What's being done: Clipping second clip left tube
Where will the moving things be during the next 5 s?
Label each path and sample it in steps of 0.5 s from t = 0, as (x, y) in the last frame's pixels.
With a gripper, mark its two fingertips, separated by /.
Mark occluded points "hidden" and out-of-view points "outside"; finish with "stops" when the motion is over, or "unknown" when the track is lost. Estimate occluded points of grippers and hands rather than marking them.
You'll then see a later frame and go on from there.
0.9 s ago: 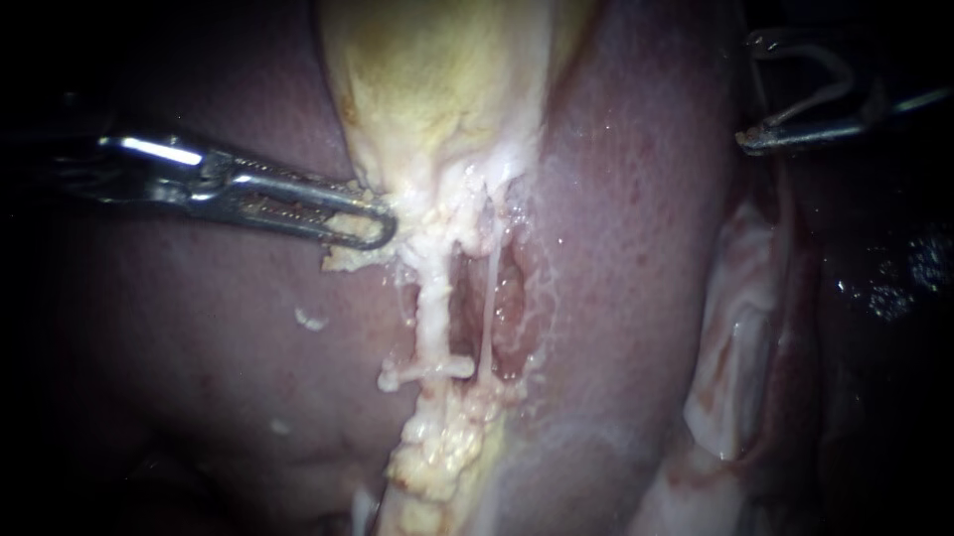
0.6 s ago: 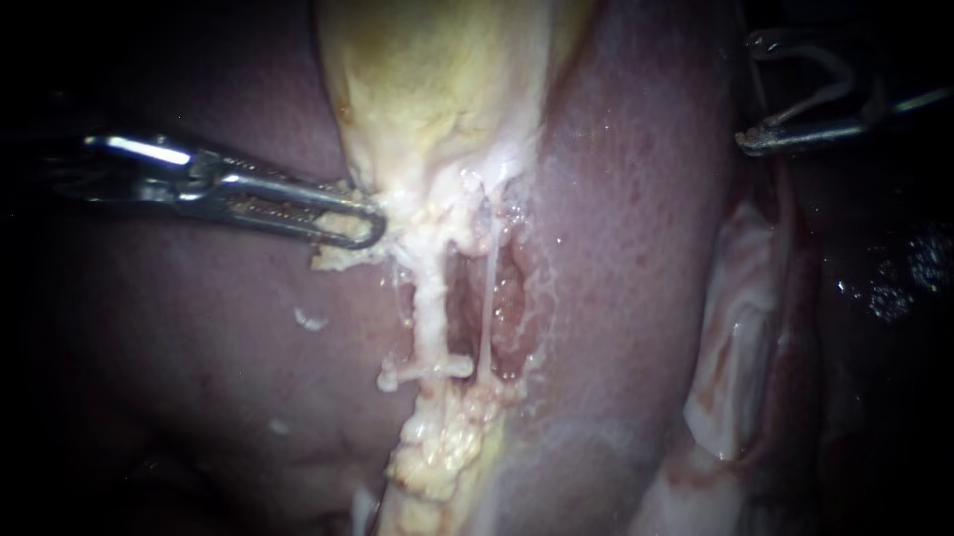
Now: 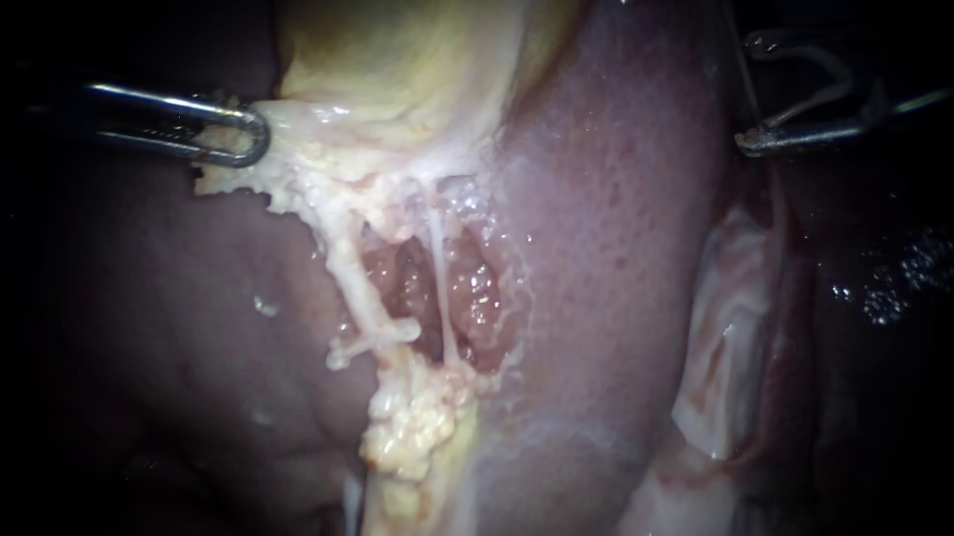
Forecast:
white surgical clip: (805, 82) (741, 149) (608, 265) (545, 290) (482, 315) (446, 331) (429, 342) (394, 361) (379, 399) (368, 412) (373, 412)
yellow gallbladder: (405, 92) (408, 94) (411, 95) (413, 97) (415, 99) (416, 100) (418, 101) (421, 102) (423, 109) stops
thick white duct: (365, 298) (370, 301) (374, 305) (376, 307) (378, 309) (379, 310) (379, 311) (374, 316) (367, 338) (368, 347) (371, 347)
closed white surgical clip: (373, 342) (377, 345) (383, 348) (385, 350) (387, 352) (389, 353) (387, 355) (382, 362) (373, 393) (374, 404) (379, 404)
left gripper: (265, 140)/(261, 146) (273, 146)/(268, 152) (280, 150)/(276, 156) (284, 154)/(280, 160) (288, 158)/(284, 164) (292, 161)/(287, 167) (295, 162)/(290, 168) (300, 165)/(295, 171) (300, 170)/(295, 176) stops
right gripper: (747, 43)/(741, 143) (684, 110)/(680, 211) (550, 228)/(547, 326) (489, 255)/(485, 349) (428, 282)/(423, 372) (396, 297)/(391, 385) (383, 311)/(379, 398) (340, 332)/(346, 417) (316, 375)/(328, 465) (312, 409)/(316, 432) (316, 411)/(320, 432)

